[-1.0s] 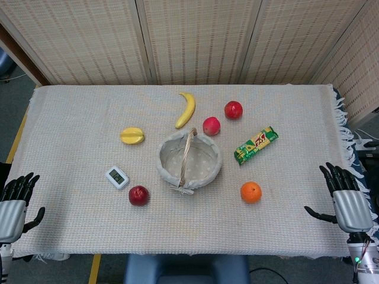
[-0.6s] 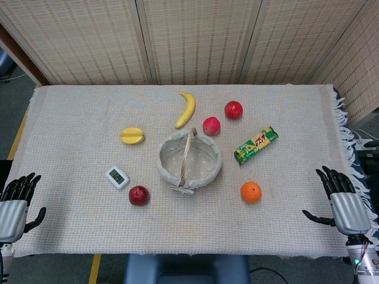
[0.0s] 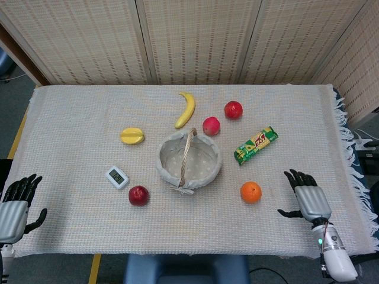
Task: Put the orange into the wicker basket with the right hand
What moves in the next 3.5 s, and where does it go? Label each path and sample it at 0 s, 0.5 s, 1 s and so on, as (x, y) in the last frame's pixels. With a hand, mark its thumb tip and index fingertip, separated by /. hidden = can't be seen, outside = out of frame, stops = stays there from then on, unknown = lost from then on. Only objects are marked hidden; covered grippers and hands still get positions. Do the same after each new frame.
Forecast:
orange: (251, 192) (251, 192) (250, 193) (237, 178) (218, 161) (203, 160) stops
right robot hand: (278, 210)/(285, 172) (245, 211)/(248, 175) (246, 205)/(246, 171) (232, 190)/(234, 156) (213, 174)/(215, 143) (198, 172)/(198, 141) (203, 172)/(204, 134) (251, 196)/(247, 156)

